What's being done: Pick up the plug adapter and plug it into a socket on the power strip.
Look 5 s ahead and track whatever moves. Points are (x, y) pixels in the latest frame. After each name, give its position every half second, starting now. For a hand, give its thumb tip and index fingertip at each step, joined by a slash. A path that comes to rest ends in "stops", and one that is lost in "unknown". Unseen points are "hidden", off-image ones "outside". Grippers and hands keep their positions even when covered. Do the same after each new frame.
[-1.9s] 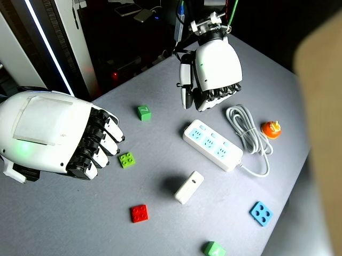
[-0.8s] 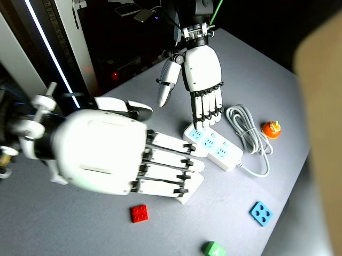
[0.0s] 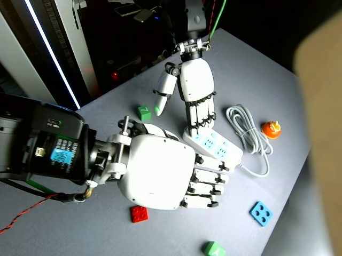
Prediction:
left robot hand: (178, 142)/(234, 169) (171, 156)/(216, 184) (178, 162)/(222, 188) (182, 167)/(223, 191) (188, 172)/(224, 195) (190, 174)/(224, 198) (189, 173)/(224, 195) (189, 173)/(224, 194) stops

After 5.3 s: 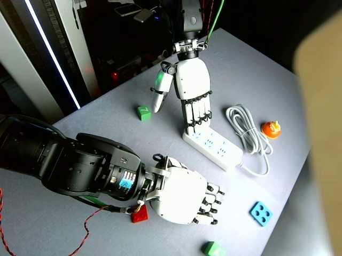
white plug adapter: (189, 187) hidden hidden hidden hidden hidden hidden (225, 155) (230, 152) (230, 148) (228, 152)
left robot hand: (188, 174)/(221, 193) (186, 177)/(211, 190) (185, 179)/(203, 188) (180, 176)/(196, 184) (195, 168)/(212, 177) (213, 156)/(229, 164) (226, 146)/(241, 153) (223, 146)/(240, 152) (228, 143)/(244, 149) (227, 140)/(244, 146) (225, 143)/(242, 149)

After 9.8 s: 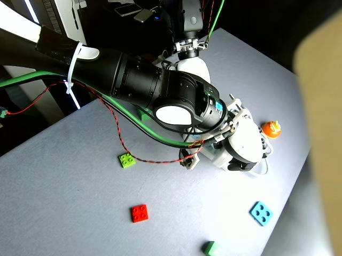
left robot hand: (223, 142)/(238, 148) (223, 142)/(238, 148) (222, 142)/(238, 148) (221, 141)/(241, 147) (220, 139)/(246, 145) (218, 137)/(251, 143) (214, 131)/(260, 143) (207, 132)/(252, 166) (164, 137)/(207, 187) (139, 139)/(174, 183) (133, 138)/(158, 174)
right robot hand: (155, 113)/(191, 135) (155, 113)/(191, 135) (156, 113)/(191, 135) (156, 113)/(191, 135) (156, 113)/(191, 135) (157, 112)/(192, 135) (162, 111)/(198, 133) (177, 107)/(212, 130) (179, 100)/(212, 133) (177, 88)/(205, 122) (168, 74)/(185, 99)

